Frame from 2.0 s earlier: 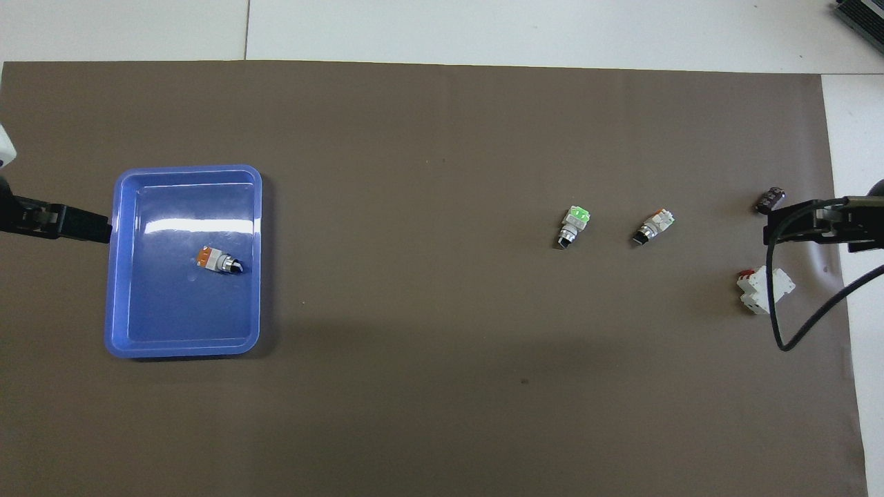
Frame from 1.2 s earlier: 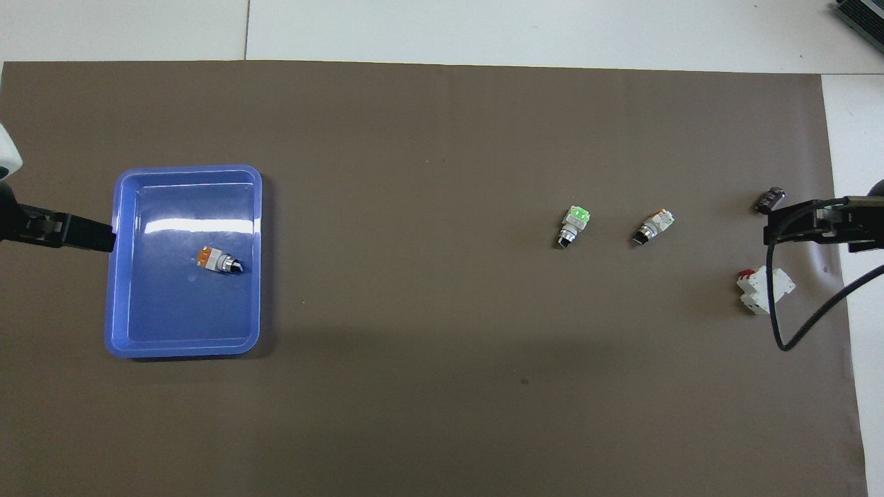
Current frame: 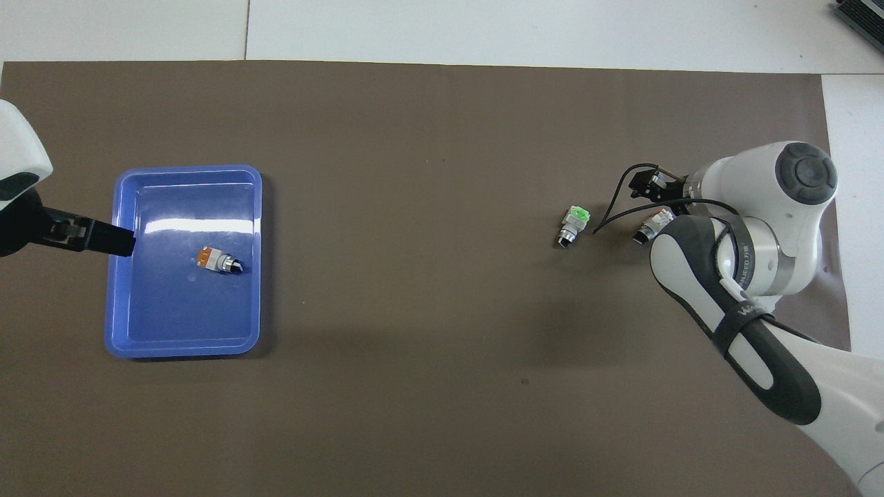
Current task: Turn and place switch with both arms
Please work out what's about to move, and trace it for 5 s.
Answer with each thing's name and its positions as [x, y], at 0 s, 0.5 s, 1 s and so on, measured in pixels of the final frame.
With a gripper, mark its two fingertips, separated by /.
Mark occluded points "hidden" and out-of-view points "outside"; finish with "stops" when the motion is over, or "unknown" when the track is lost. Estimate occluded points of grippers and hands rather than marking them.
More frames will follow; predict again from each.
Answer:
white and orange selector switch with black knob: [653, 226] [653, 226] [653, 227] [654, 229] [639, 216] [558, 220] [462, 243] [398, 242] [393, 246] stops
robot's left gripper: [122, 245]/[44, 231] [122, 244]/[44, 230] [124, 246]/[46, 232] [125, 249]/[48, 235] [129, 254]/[53, 241] [184, 259]/[127, 257] [253, 239]/[211, 262] [327, 227]/[302, 264] [355, 241]/[337, 274] [345, 219]/[334, 250] [363, 229]/[351, 258]
robot's right gripper: [675, 218]/[634, 192] [669, 230]/[630, 203] [675, 239]/[637, 212] [663, 232]/[645, 220] [625, 218]/[614, 204] [541, 231]/[533, 209] [445, 264]/[440, 239] [393, 255]/[392, 230] [386, 260]/[384, 235] [392, 263]/[390, 239] [393, 262]/[391, 238]

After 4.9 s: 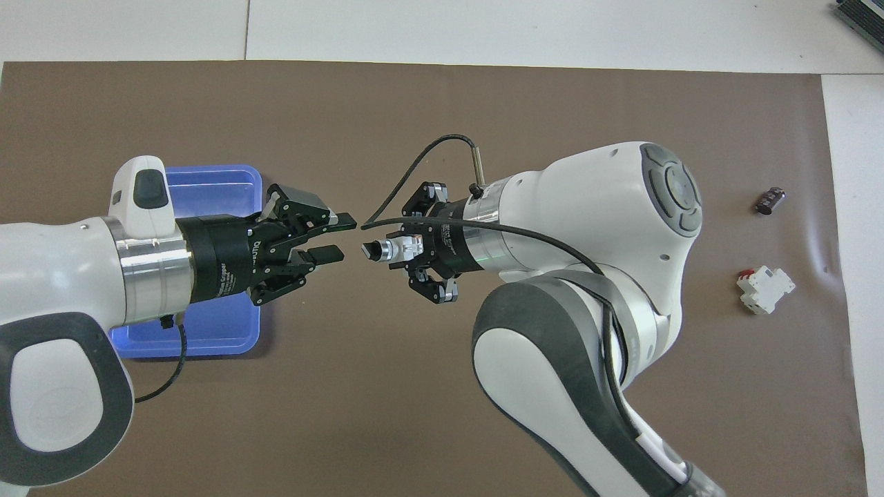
robot's left gripper: [359, 226]/[348, 255] [370, 234]/[358, 261] [373, 232]/[364, 254] [374, 231]/[366, 250] [374, 231]/[364, 247] [370, 233]/[365, 240] [369, 233]/[366, 239] [370, 233]/[368, 240] [371, 235]/[373, 243] stops

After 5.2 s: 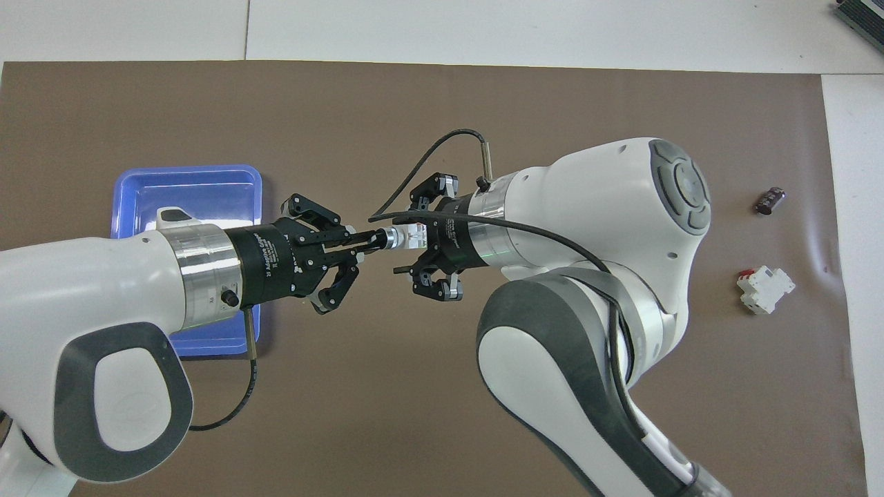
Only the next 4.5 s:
white and orange selector switch with black knob: [402, 237] [331, 230] [210, 245] [176, 272] [139, 305] [134, 334] stops
robot's left gripper: [368, 235]/[370, 242] [302, 227]/[305, 234] [168, 242]/[168, 249] [104, 275]/[102, 280] [86, 288]/[75, 297] [118, 260]/[99, 270] [196, 272]/[172, 277] [193, 271]/[158, 269] [135, 257]/[89, 249] [140, 259]/[65, 250]
robot's right gripper: [397, 268]/[396, 225] [411, 280]/[407, 211] [489, 244]/[457, 184] [617, 187]/[565, 152] [737, 207]/[670, 186] [828, 225]/[752, 216] [846, 235]/[767, 225] stops

